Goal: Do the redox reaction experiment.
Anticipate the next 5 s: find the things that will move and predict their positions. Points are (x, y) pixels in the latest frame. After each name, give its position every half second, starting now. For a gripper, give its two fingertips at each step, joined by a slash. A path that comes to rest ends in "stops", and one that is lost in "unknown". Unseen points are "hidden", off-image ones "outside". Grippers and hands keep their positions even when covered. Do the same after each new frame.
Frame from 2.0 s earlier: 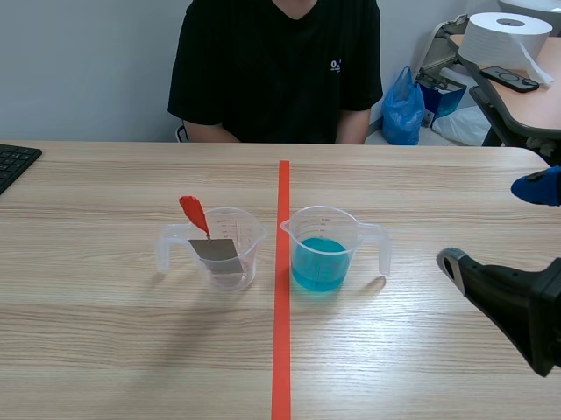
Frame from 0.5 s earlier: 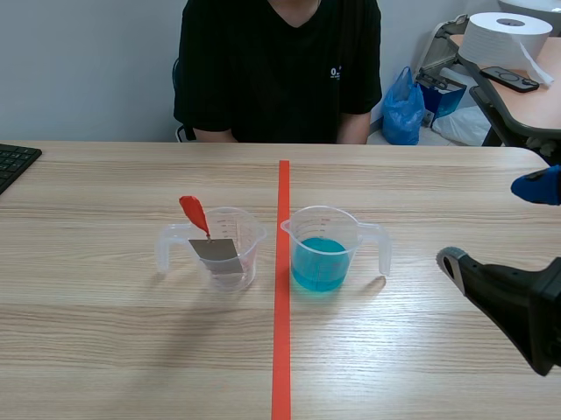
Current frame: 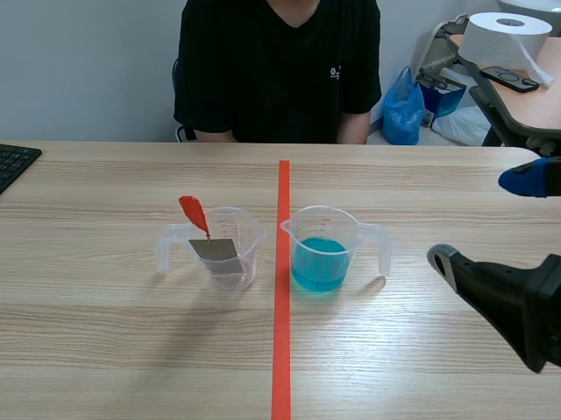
metal plate with red handle: (211, 241) (211, 241) (211, 241) (211, 241) (211, 241) (213, 238) (216, 232) (221, 203) (251, 144) (305, 112) (325, 118)
robot's right gripper: (438, 257)/(501, 188) (361, 238)/(414, 157) (281, 222)/(328, 145) (216, 246)/(259, 173) (176, 249)/(219, 177) (190, 220)/(213, 186) (200, 201)/(202, 200) (201, 142)/(202, 140) (229, 54)/(230, 52) (319, 26)/(320, 25) (345, 37)/(347, 36)

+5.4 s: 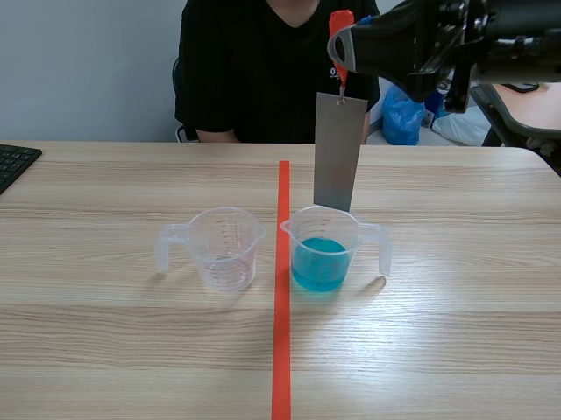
robot's left gripper: outside outside outside (93, 200)/(93, 200) (226, 188)/(226, 188) (261, 193)/(261, 193) (284, 179)/(284, 179) (286, 178)/(286, 178) (286, 178)/(286, 178) (286, 178)/(286, 178) (265, 185)/(265, 185)

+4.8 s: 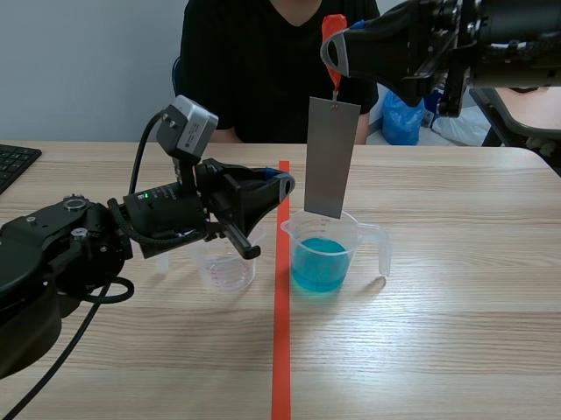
metal plate with red handle: (332, 129) (332, 129) (332, 129) (332, 129) (332, 129) (332, 129) (324, 156) (320, 182) (323, 195) (325, 207) (325, 210)
robot's left gripper: (286, 178)/(286, 178) (142, 216)/(142, 216) outside outside outside stops
robot's right gripper: (331, 52)/(333, 51) (331, 52)/(333, 51) (331, 52)/(333, 51) (331, 52)/(333, 51) (331, 52)/(333, 51) (331, 52)/(333, 52) (327, 85)/(328, 85) (327, 138)/(328, 137) (322, 156)/(323, 156) stops

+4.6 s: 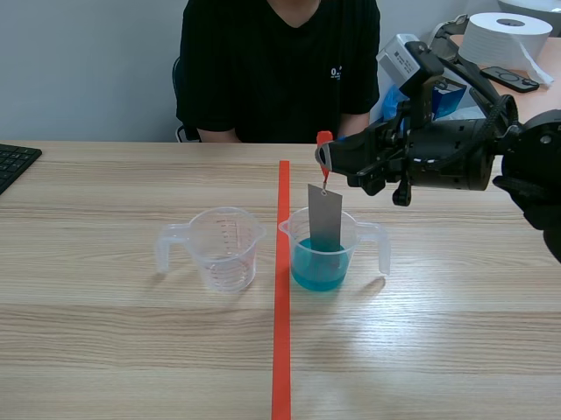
metal plate with red handle: (325, 210) (325, 210) (325, 205) (326, 181) (327, 144) (336, 112) stops
robot's left gripper: outside outside outside outside outside outside outside outside outside (141, 185)/(141, 185) (208, 182)/(208, 182)
robot's right gripper: (322, 156)/(323, 156) (322, 156)/(323, 156) (322, 157)/(323, 157) (328, 127)/(329, 126) (323, 74)/(324, 73) (334, 23)/(335, 22) stops

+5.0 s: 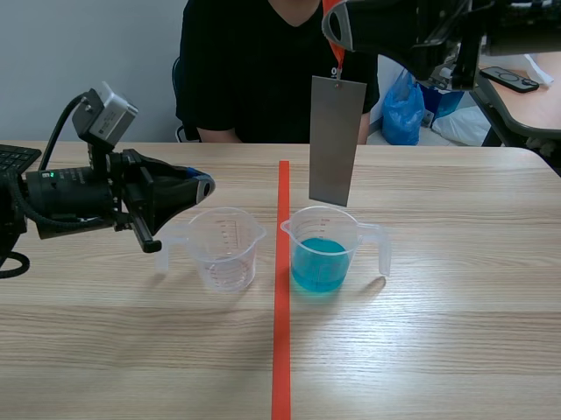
metal plate with red handle: (337, 110) (337, 110) (337, 110) (337, 110) (337, 110) (337, 110) (337, 110) (337, 110) (337, 110) (341, 119) (342, 151)
robot's left gripper: (208, 182)/(208, 182) (243, 192)/(243, 192) (283, 196)/(283, 196) (295, 170)/(295, 170) (295, 171)/(295, 171) (295, 171)/(295, 171) (269, 170)/(269, 170) (81, 210)/(81, 210) outside outside outside
robot's right gripper: (334, 25)/(335, 24) (334, 25)/(335, 24) (334, 25)/(335, 24) (334, 25)/(335, 24) (334, 25)/(335, 24) (334, 25)/(335, 24) (334, 25)/(335, 24) (334, 25)/(335, 24) (334, 25)/(335, 24) (338, 35)/(339, 34) (338, 83)/(339, 82)

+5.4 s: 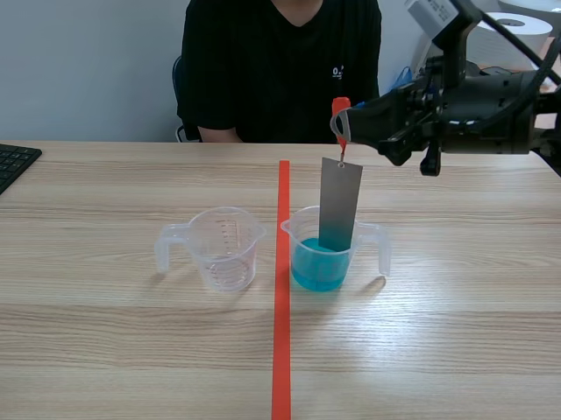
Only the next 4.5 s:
metal plate with red handle: (339, 185) (335, 194) (330, 203) (326, 212) (327, 205) (331, 181) (335, 135) (336, 112) stops
robot's right gripper: (338, 122)/(339, 122) (323, 158)/(324, 157) (323, 158)/(324, 157) (323, 158)/(324, 157) (323, 158)/(324, 158) (329, 127)/(330, 126) (336, 60)/(337, 59) (339, 24)/(340, 24) stops

